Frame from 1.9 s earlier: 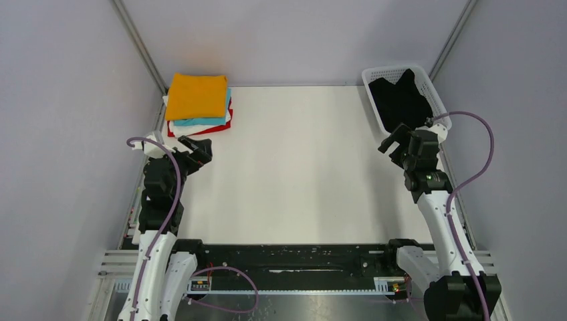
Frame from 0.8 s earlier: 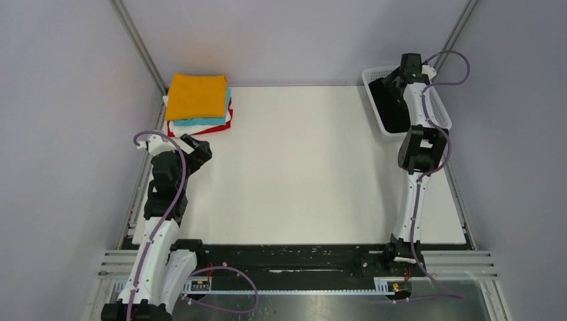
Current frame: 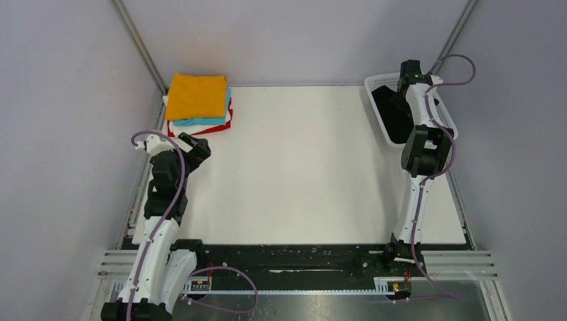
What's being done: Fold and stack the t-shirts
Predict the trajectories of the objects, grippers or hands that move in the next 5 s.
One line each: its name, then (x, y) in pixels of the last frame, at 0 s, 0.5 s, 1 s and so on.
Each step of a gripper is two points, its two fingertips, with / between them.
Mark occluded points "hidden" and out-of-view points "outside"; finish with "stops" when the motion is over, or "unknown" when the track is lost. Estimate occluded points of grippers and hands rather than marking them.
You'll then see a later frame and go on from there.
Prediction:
black t-shirt: (402, 112) (402, 112) (401, 110) (401, 83) (336, 131) (283, 178) (283, 178) (283, 178) (282, 178) (279, 182) (278, 182)
robot's left gripper: (184, 155)/(203, 140) (184, 156)/(203, 141) (183, 156)/(201, 141) (185, 156)/(204, 141) (187, 160)/(205, 146) (200, 171)/(216, 155) (218, 182)/(234, 166) (228, 171)/(246, 158) (247, 156)/(248, 155) (237, 163)/(237, 163) (227, 157)/(227, 157)
robot's right gripper: (403, 107)/(420, 121) (400, 120)/(413, 131) (404, 120)/(405, 121) (415, 54)/(416, 55) (327, 53)/(327, 52) (332, 139)/(356, 139) (330, 164)/(353, 168) (320, 182)/(343, 186) (322, 184)/(345, 188) (302, 186)/(324, 187) (326, 180)/(326, 180)

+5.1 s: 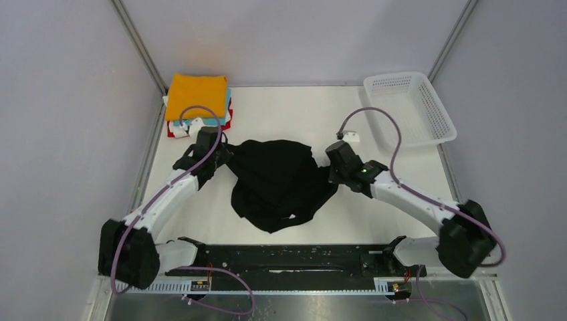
black t-shirt: (278, 182) (288, 158) (295, 161) (292, 178) (288, 185) (287, 185) (287, 184) (287, 184) (294, 175) (306, 159) (307, 150)
robot's left gripper: (225, 152)/(225, 152) (176, 131)/(176, 131) (136, 144)/(136, 144) (186, 134)/(186, 134) (207, 148)/(227, 135) (269, 192)/(290, 196) (271, 200)/(280, 202) (269, 191)/(269, 191) (249, 162)/(249, 162) (225, 139)/(225, 139) (139, 110)/(139, 110)
robot's right gripper: (331, 173)/(331, 173) (379, 128)/(379, 128) (436, 113)/(436, 113) (366, 123)/(366, 123) (333, 126)/(359, 127) (344, 157)/(370, 161) (345, 157)/(371, 161) (346, 155)/(372, 160) (335, 136)/(358, 142) (360, 132)/(360, 132) (396, 93)/(396, 93)

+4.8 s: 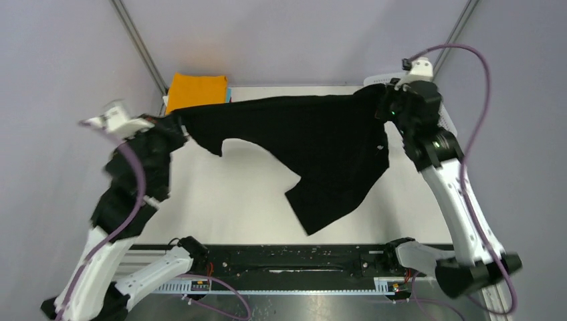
black t-shirt: (308, 145) (304, 159) (299, 173) (295, 183) (295, 180) (295, 179) (296, 171) (297, 166) stops
robot's left gripper: (172, 114)/(172, 114) (105, 111)/(105, 111) (149, 79)/(149, 79) (206, 118)/(227, 112) (214, 121)/(237, 112) (238, 159)/(259, 151) (239, 148)/(259, 138) (239, 132)/(258, 122) (216, 147)/(237, 134) (195, 204)/(214, 185) (194, 222)/(209, 203)
robot's right gripper: (380, 96)/(380, 96) (438, 116)/(438, 116) (402, 97)/(402, 97) (328, 118)/(348, 117) (330, 121)/(354, 122) (327, 160)/(349, 165) (322, 156)/(343, 162) (322, 138)/(343, 145) (337, 135)/(359, 142) (334, 141)/(355, 147) (333, 143)/(354, 149)

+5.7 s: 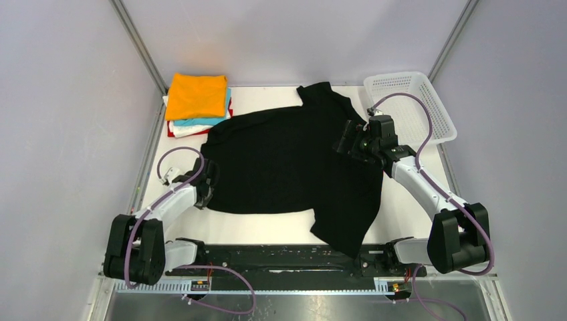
black t-shirt: (299, 165) (299, 165) (298, 165) (297, 165) (296, 171) (295, 173) (296, 163) (293, 156) stops
robot's left gripper: (201, 202)/(201, 202) (200, 198)/(200, 198) (200, 198)/(200, 198) (200, 199)/(200, 199) (193, 205)/(193, 205) (194, 208)/(194, 208) (198, 180)/(198, 180) (199, 165)/(199, 165) (193, 161)/(205, 141) (209, 173)/(223, 154) (211, 168)/(225, 149)
robot's right gripper: (333, 145)/(354, 151) (324, 170)/(347, 172) (333, 242)/(351, 237) (341, 239)/(342, 239) (345, 252)/(345, 252) (342, 246)/(342, 246) (339, 199)/(339, 199) (342, 167)/(342, 167) (331, 135)/(354, 138) (318, 162)/(339, 166) (303, 130)/(323, 136)

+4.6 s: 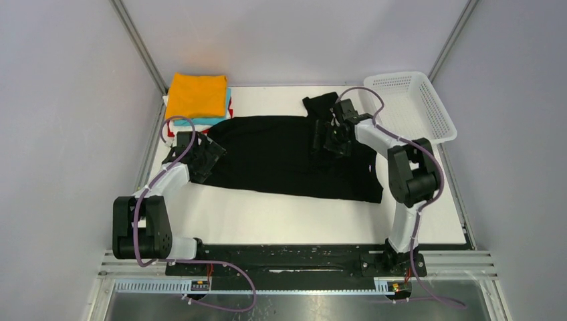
black t-shirt: (292, 154) (292, 155) (294, 162) (296, 174) (298, 185) stops
robot's left gripper: (210, 172)/(224, 153) (214, 167)/(227, 149) (219, 174)/(232, 155) (217, 203)/(231, 184) (213, 218)/(227, 198) (209, 199)/(225, 180) (199, 173)/(215, 154) (197, 149)/(211, 135) (200, 156)/(210, 146) (206, 153)/(206, 153) (207, 160)/(207, 160)
robot's right gripper: (309, 151)/(330, 155) (309, 143)/(330, 149) (312, 173)/(333, 178) (321, 199)/(342, 203) (324, 206)/(345, 210) (317, 181)/(339, 187) (312, 151)/(334, 156) (320, 147)/(341, 153) (324, 146)/(346, 153) (326, 118)/(346, 123) (321, 108)/(341, 114)

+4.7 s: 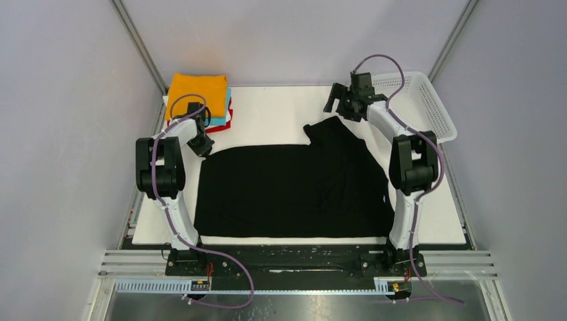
black t-shirt: (299, 188) (299, 188) (299, 188) (299, 188) (299, 188) (299, 190) (297, 196) (297, 202) stops
robot's left gripper: (205, 156)/(205, 156) (208, 161)/(208, 161) (207, 158)/(207, 158) (207, 159)/(207, 159) (206, 157)/(206, 157) (206, 160)/(206, 160) (205, 168)/(205, 168) (197, 171)/(197, 171) (194, 181)/(196, 179) (179, 186)/(195, 164) (203, 185)/(219, 167)
robot's right gripper: (324, 109)/(344, 115) (320, 103)/(339, 110) (317, 113)/(335, 120) (323, 127)/(335, 128) (331, 124)/(331, 124) (336, 130)/(336, 130) (344, 155)/(344, 155) (355, 171)/(355, 171) (349, 206)/(367, 206) (335, 200)/(358, 202) (324, 208)/(347, 212)

